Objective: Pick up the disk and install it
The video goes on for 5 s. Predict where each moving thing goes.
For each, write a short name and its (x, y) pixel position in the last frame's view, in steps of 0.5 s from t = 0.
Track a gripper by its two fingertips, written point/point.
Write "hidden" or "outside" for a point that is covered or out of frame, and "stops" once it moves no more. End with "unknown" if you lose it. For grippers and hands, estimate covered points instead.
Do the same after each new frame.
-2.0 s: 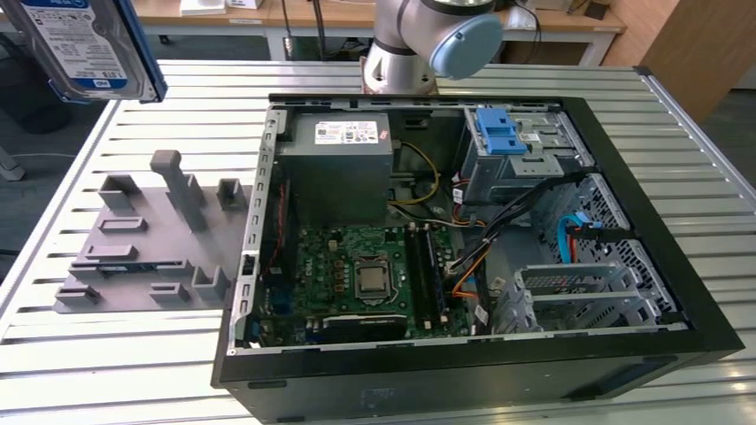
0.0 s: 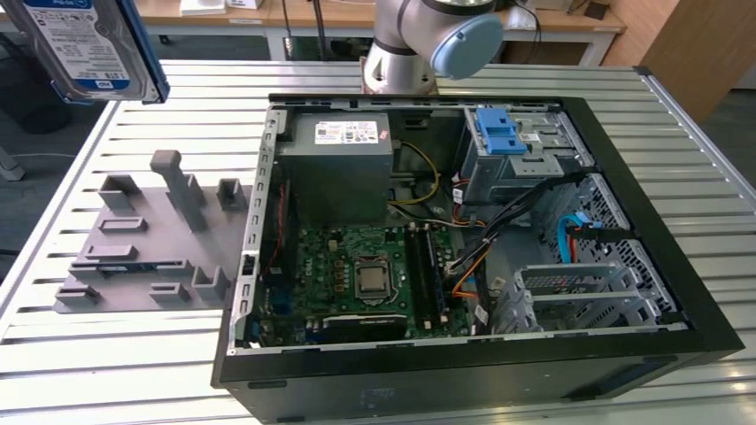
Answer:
hard disk in blue caddy: (83, 34) (85, 34) (88, 34) (91, 34) (95, 34) (99, 34) (103, 34) (105, 35) (107, 36) (109, 38) (114, 40)
gripper: outside/(17, 4) outside/(20, 4) outside/(23, 4) outside/(27, 4) outside/(32, 4) outside/(37, 4) outside/(41, 4) outside/(43, 4) outside/(45, 6) outside/(47, 8) outside/(52, 10)

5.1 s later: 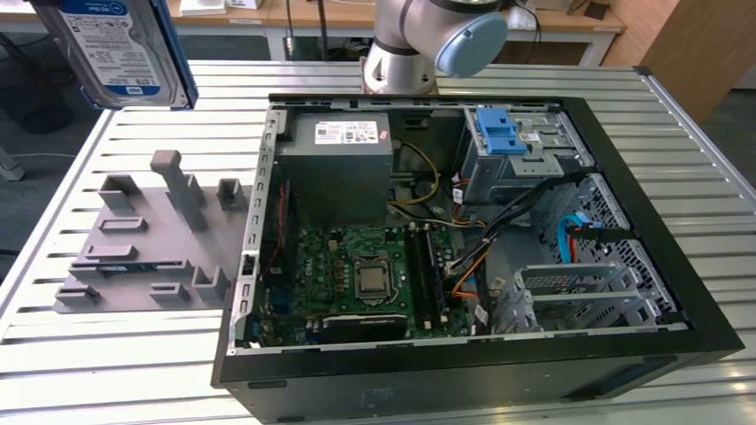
hard disk in blue caddy: (115, 40) (115, 40) (116, 40) (118, 40) (121, 40) (125, 40) (129, 40) (131, 40) stops
gripper: outside/(53, 10) outside/(53, 10) outside/(53, 10) outside/(57, 10) outside/(61, 10) outside/(65, 10) outside/(69, 10) outside/(72, 10) outside/(75, 10) stops

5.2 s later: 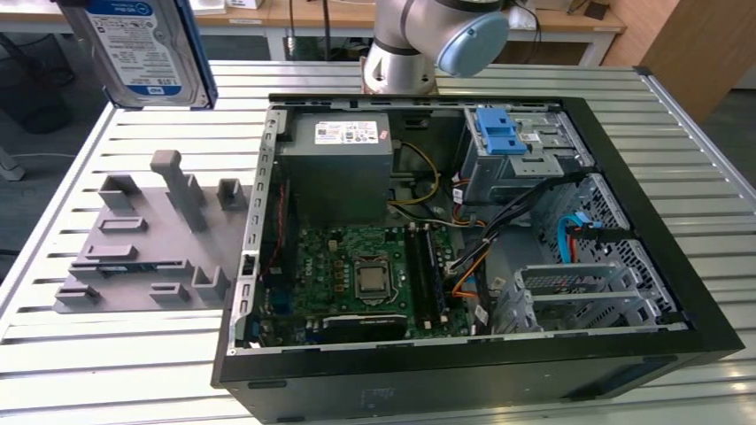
hard disk in blue caddy: (137, 40) (138, 40) (139, 40) (141, 40) (142, 40) (144, 40) (146, 40) (150, 40) (155, 40) (158, 40) (162, 40)
gripper: outside/(79, 10) outside/(80, 10) outside/(81, 10) outside/(82, 10) outside/(84, 10) outside/(86, 10) outside/(87, 10) outside/(93, 10) outside/(100, 10) outside/(109, 11) outside/(113, 11)

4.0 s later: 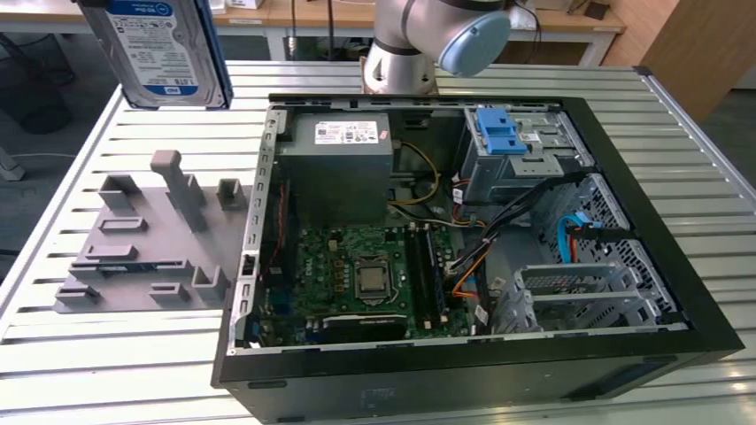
hard disk in blue caddy: (155, 40) (158, 40) (162, 40) (166, 40) (168, 41) (167, 42) (165, 46) (175, 48) (186, 49) stops
gripper: outside/(100, 10) outside/(109, 11) outside/(113, 11) outside/(113, 11) outside/(113, 11) outside/(111, 13) (119, 4)/(107, 18) (131, 5)/(120, 19) (144, 5)/(134, 19) stops

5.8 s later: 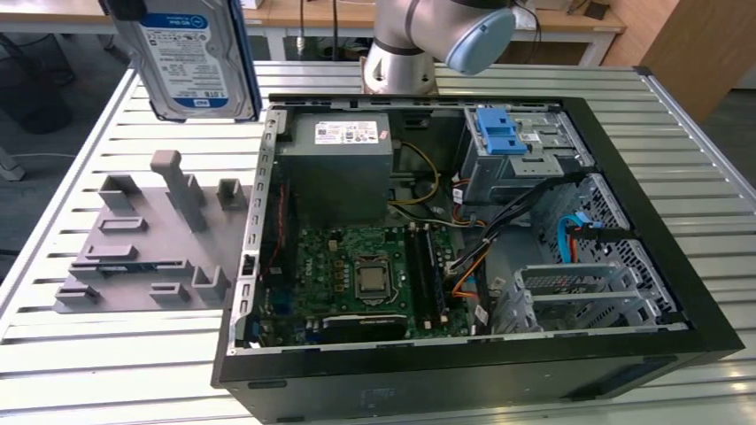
hard disk in blue caddy: (188, 52) (189, 55) (204, 58) (224, 59) (231, 61) (237, 63) (244, 65) (250, 68) (265, 70) (277, 70) (283, 70)
gripper: (143, 8)/(132, 23) (143, 12)/(132, 27) (161, 14)/(151, 29) (183, 16)/(174, 31) (189, 18)/(180, 33) (189, 22)/(181, 38) (189, 26)/(180, 42) (204, 27)/(196, 43) (225, 28)/(218, 44) (238, 28)/(232, 44) (247, 29)/(241, 45)

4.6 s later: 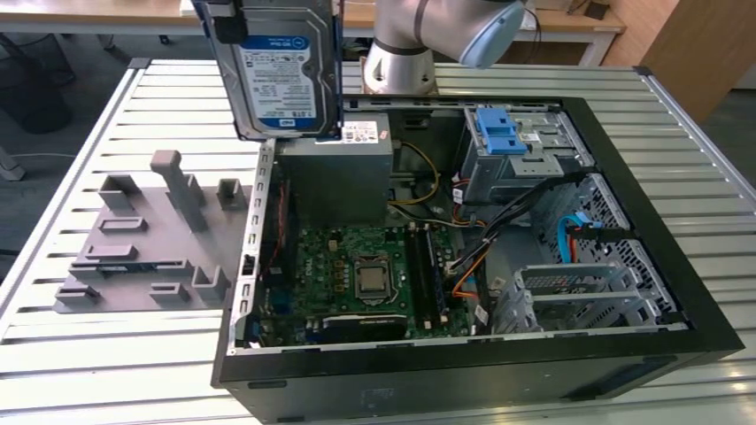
hard disk in blue caddy: (280, 70) (284, 70) (287, 70) (287, 70) (287, 70) (295, 70) (315, 70) (335, 70) (355, 70) (375, 70) (382, 70)
gripper: (240, 28)/(234, 44) (247, 29)/(242, 45) (247, 29)/(242, 45) (247, 29)/(242, 45) (247, 29)/(242, 45) (249, 29)/(244, 45) (265, 29)/(261, 45) (290, 29)/(287, 45) (315, 30)/(313, 45) (340, 30)/(339, 46) (345, 31)/(344, 46)

